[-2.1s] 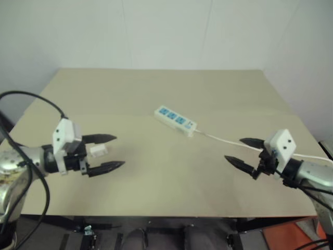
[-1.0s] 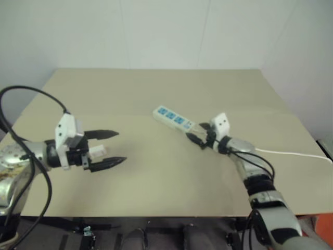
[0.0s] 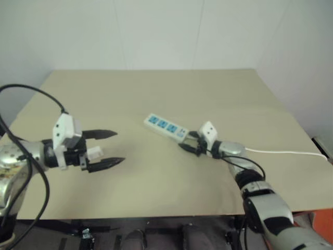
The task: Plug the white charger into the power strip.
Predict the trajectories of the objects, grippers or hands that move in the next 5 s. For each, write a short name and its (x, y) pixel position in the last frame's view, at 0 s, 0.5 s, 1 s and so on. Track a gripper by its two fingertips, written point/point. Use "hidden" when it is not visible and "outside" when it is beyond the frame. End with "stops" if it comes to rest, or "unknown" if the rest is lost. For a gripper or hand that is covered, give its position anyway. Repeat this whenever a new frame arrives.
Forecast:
white power strip with blue sockets: (166, 128) (167, 157) (167, 157) (167, 157) (162, 157) (154, 155) (153, 155) (154, 155) (154, 155) (155, 156) (150, 160)
white charger: (95, 153) (95, 153) (95, 153) (94, 153) (93, 153) (91, 154) (91, 154) (91, 154) (98, 150) (140, 116) (150, 126)
left gripper: (118, 134)/(125, 158) (119, 134)/(126, 159) (122, 134)/(128, 160) (122, 134)/(127, 160) (119, 131)/(122, 156) (107, 126)/(104, 148) (92, 136)/(93, 155) (91, 147)/(93, 164) (98, 145)/(102, 157) (142, 111)/(146, 121) (153, 119)/(158, 129)
right gripper: (187, 133)/(178, 144) (191, 159)/(183, 174) (190, 158)/(180, 173) (184, 154)/(174, 170) (181, 152)/(171, 169) (173, 149)/(164, 167) (172, 149)/(163, 167) (172, 150)/(163, 167) (173, 150)/(164, 168) (174, 151)/(164, 168) (169, 153)/(161, 172)

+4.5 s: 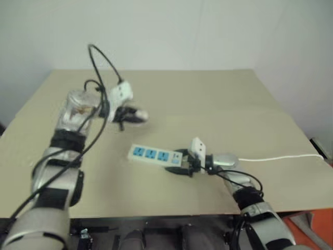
white power strip with blue sockets: (155, 156) (150, 160) (146, 165) (146, 166) (145, 166) (145, 166) (145, 167) (145, 167) (143, 167) stops
white charger: (140, 116) (150, 126) (159, 135) (158, 138) (155, 146) (153, 157) (156, 161) (155, 161) (153, 163) (151, 164) (149, 165)
left gripper: (142, 111)/(146, 121) (153, 119)/(158, 129) (163, 127)/(167, 136) (162, 129)/(167, 138) (159, 138)/(163, 147) (157, 149)/(160, 159) (159, 154)/(162, 163) (159, 154)/(162, 164) (156, 156)/(159, 165) (154, 157)/(157, 167) (149, 158)/(151, 170)
right gripper: (174, 151)/(164, 168) (169, 153)/(161, 172) (164, 155)/(158, 175) (164, 156)/(158, 175) (163, 156)/(157, 175) (163, 156)/(157, 176) (163, 156)/(158, 176) (163, 156)/(157, 176) (161, 157)/(155, 176) (159, 158)/(154, 178) (159, 159)/(154, 178)

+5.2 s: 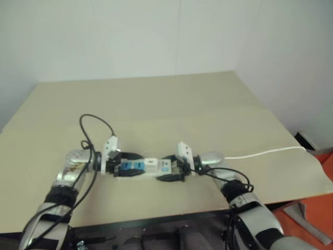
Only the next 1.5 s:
white power strip with blue sockets: (143, 169) (143, 170) (148, 169) (150, 167)
white charger: (151, 165) (151, 166) (157, 166) (159, 165)
left gripper: (144, 158)/(145, 171) (147, 133)/(145, 155) (145, 131)/(143, 153) (132, 132)/(130, 154)
right gripper: (161, 158)/(156, 178) (160, 158)/(156, 180) (170, 156)/(168, 177) (197, 148)/(194, 169)

